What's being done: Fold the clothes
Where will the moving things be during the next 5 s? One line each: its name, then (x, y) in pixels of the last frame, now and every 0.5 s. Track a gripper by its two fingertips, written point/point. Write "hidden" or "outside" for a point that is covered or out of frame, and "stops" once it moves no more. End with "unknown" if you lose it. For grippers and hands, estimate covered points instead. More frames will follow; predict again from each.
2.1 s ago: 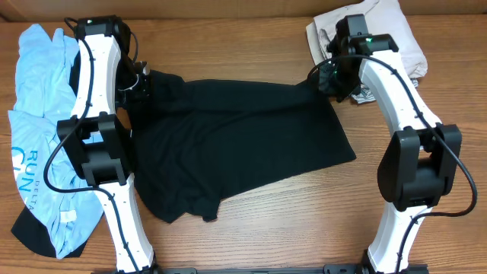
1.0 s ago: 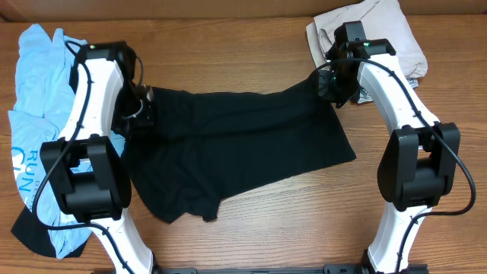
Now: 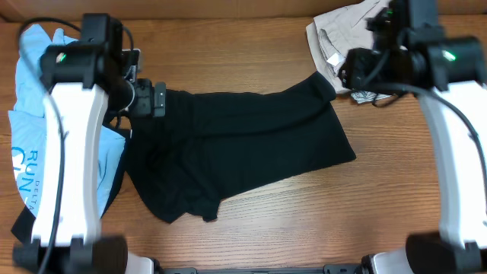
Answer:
robot's left gripper: (121, 114)/(164, 110) (159, 189)/(199, 180) (177, 223)/(211, 212) (184, 219)/(207, 209) (196, 211)/(196, 211) (178, 186)/(178, 186) (172, 181)/(172, 181) (173, 182)/(173, 182) (171, 186)/(171, 186) (162, 183)/(162, 182) (165, 154)/(165, 154)
robot's right gripper: (340, 75)/(362, 79) (347, 108)/(366, 113) (342, 118)/(360, 123) (341, 116)/(360, 121) (340, 115)/(360, 121) (339, 126)/(359, 132) (331, 155)/(345, 160) (330, 170)/(343, 176) (338, 180)/(338, 180) (348, 177)/(348, 177) (338, 145)/(338, 145)

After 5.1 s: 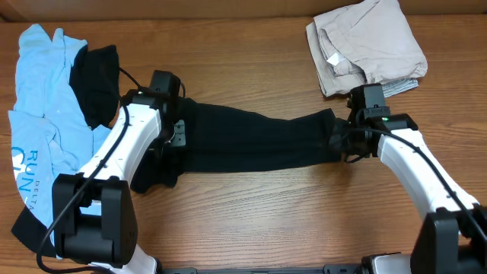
robot's left gripper: (165, 146)/(165, 146) (140, 143)/(176, 135) (112, 156)/(148, 138) (132, 174)/(162, 161) (145, 177)/(164, 171) (143, 149)/(151, 147) (143, 143)/(150, 141) (136, 138)/(157, 134) (138, 148)/(155, 145) (147, 145)/(147, 145) (138, 98)/(138, 98)
robot's right gripper: (335, 141)/(335, 141) (324, 139)/(337, 144) (319, 139)/(342, 147) stops

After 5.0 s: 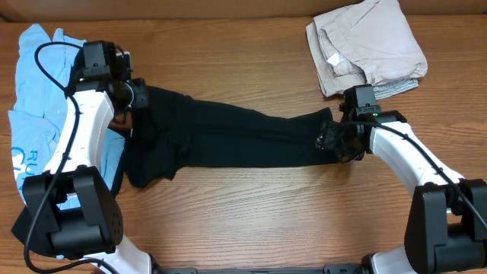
black t-shirt: (219, 135) (218, 135) (218, 135) (218, 132) (218, 128) (217, 125) (217, 123) (221, 126) (234, 132) (261, 139) (248, 138)
robot's left gripper: (138, 98)/(138, 98) (139, 104)/(139, 104) (128, 146)/(159, 139) (147, 170)/(163, 166) (149, 145)/(149, 145) (135, 122)/(142, 121) (125, 120)/(160, 112) (110, 76)/(149, 67) (110, 78)/(149, 68) (110, 78)/(149, 69) (112, 80)/(151, 72)
robot's right gripper: (318, 141)/(341, 149) (318, 142)/(341, 149) (318, 142)/(341, 150) (318, 142)/(342, 150) (318, 142)/(342, 150) (318, 142)/(341, 150) (312, 134)/(334, 141) (311, 141)/(312, 141) (350, 149)/(350, 149) (344, 130)/(344, 130) (265, 130)/(280, 131)

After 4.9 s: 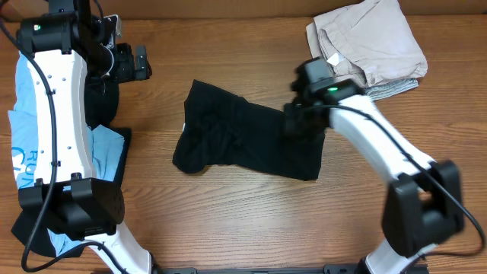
black t-shirt: (248, 138) (248, 138) (248, 138) (248, 138) (248, 138) (240, 139) (226, 135) (217, 130) (231, 133) (245, 136) (244, 132)
robot's left gripper: (111, 80)/(150, 72) (119, 89)/(156, 83) (170, 107)/(196, 107) (182, 109)/(210, 114) (184, 127)/(211, 129) (197, 134)/(198, 134) (166, 112)/(166, 112) (172, 104)/(173, 104) (217, 104)/(218, 104) (257, 130)/(257, 131) (250, 109)/(285, 121)
robot's right gripper: (284, 129)/(288, 129) (247, 122)/(278, 124) (284, 117)/(317, 124) (287, 117)/(321, 123) (289, 117)/(324, 122) (291, 117)/(322, 121) (276, 113)/(276, 113) (264, 135)/(264, 135) (262, 134)/(262, 134) (343, 57)/(345, 59) (370, 65)/(382, 75)

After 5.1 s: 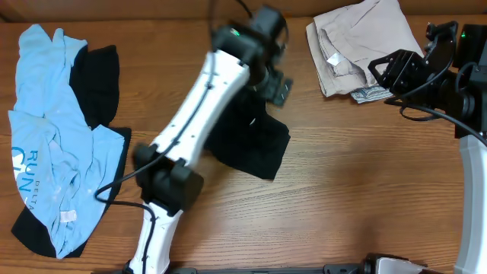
black t-shirt: (243, 131) (243, 129) (243, 129) (246, 133) (255, 142) (257, 147) (257, 148) (257, 148) (281, 149) (295, 154) (297, 159)
robot's left gripper: (246, 88)/(282, 100) (161, 29)/(206, 28) (138, 35)/(183, 30) (138, 35)/(183, 31) (136, 34)/(181, 32) (135, 35)/(181, 33) (135, 35)/(181, 34) (135, 35)/(181, 34) (132, 34)/(178, 34) (128, 34)/(174, 34) (128, 34)/(174, 34)
robot's right gripper: (370, 66)/(383, 76) (258, 86)/(277, 84) (217, 126)/(235, 118) (233, 134)/(234, 134) (265, 172)/(271, 172) (258, 151)/(279, 149) (245, 119)/(266, 115) (252, 122)/(257, 120) (293, 116)/(293, 116) (312, 161)/(312, 161) (303, 163)/(315, 164)

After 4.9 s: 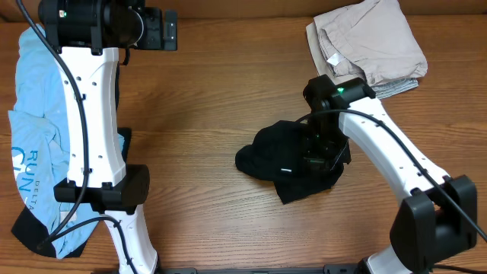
black t-shirt: (297, 158) (297, 160) (294, 163) (294, 169) (291, 179) (291, 177) (290, 170) (284, 161) (284, 161) (289, 146) (300, 105)
robot's right gripper: (312, 171)/(315, 171) (257, 155)/(277, 149) (268, 166)/(269, 166) (298, 186)/(298, 186) (298, 217)/(311, 216) (308, 175)/(338, 188) (310, 171)/(331, 182) (299, 156)/(322, 163) (305, 155)/(332, 166) (301, 167)/(314, 173) (301, 137)/(302, 138)

